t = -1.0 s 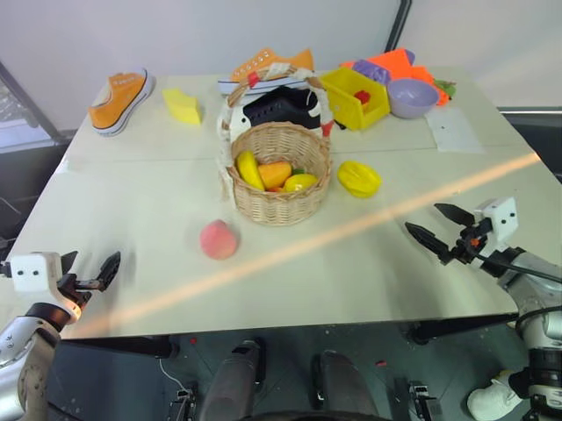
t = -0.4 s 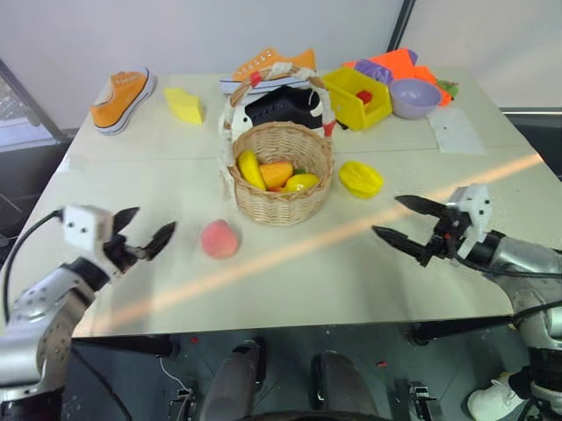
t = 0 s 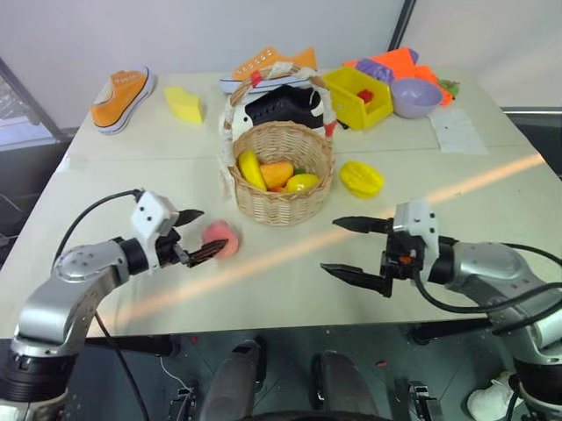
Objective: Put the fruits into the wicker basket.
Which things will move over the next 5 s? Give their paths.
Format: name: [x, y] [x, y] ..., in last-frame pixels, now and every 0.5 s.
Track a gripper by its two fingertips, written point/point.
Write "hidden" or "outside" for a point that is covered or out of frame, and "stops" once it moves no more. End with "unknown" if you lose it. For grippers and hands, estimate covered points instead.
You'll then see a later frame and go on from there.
pink peach: [219, 239] [217, 237] [245, 147] [306, 162] [301, 154] [301, 154] [301, 154] [301, 154] [296, 155] [343, 141] [494, 162]
yellow starfruit: [359, 179] [359, 179] [367, 180] [364, 180] [359, 179] [373, 175] [284, 139] [283, 177] [278, 177] [321, 153] [460, 153]
wicker basket: [278, 160] [278, 160] [286, 160] [283, 160] [278, 160] [278, 160] [273, 160] [273, 160] [270, 159] [319, 136] [467, 146]
left gripper: [205, 212]/[228, 239] [211, 220]/[233, 244] [237, 128]/[266, 156] [263, 135]/[293, 163] [257, 167]/[284, 203] [232, 175]/[260, 206] [199, 168]/[228, 196] [203, 176]/[234, 205] [215, 172]/[245, 202] [215, 172]/[246, 202] [233, 173]/[261, 202]
right gripper: [332, 222]/[320, 265] [321, 226]/[309, 273] [330, 204]/[315, 246] [364, 172]/[336, 197] [372, 171]/[357, 181] [389, 166]/[378, 173] [300, 127]/[289, 137] [347, 113]/[325, 138] [327, 114]/[306, 126] [376, 103]/[370, 107] [525, 133]/[518, 140]

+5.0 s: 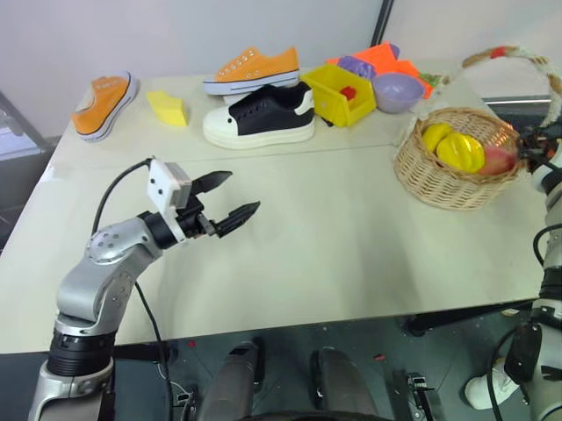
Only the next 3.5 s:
pink peach: [494, 162] [488, 183] hidden hidden hidden hidden hidden hidden
yellow starfruit: [460, 153] [459, 167] [466, 182] [463, 182] [460, 175] [467, 158] [468, 134] [465, 132]
wicker basket: [467, 146] [472, 160] [480, 195] [475, 195] [483, 180] [487, 164] [479, 150] [481, 146]
left gripper: [233, 173]/[261, 202] [200, 189]/[230, 209] [162, 211]/[194, 225] [162, 203]/[195, 217] [177, 198]/[208, 213] [187, 194]/[218, 210] [197, 189]/[228, 205] [193, 196]/[224, 211]
right gripper: [525, 133]/[518, 140] [532, 164]/[501, 165] [437, 196]/[407, 216] [460, 183]/[426, 199] [469, 183]/[453, 189] [471, 160]/[459, 163] [474, 131]/[458, 131] [490, 155]/[455, 170]

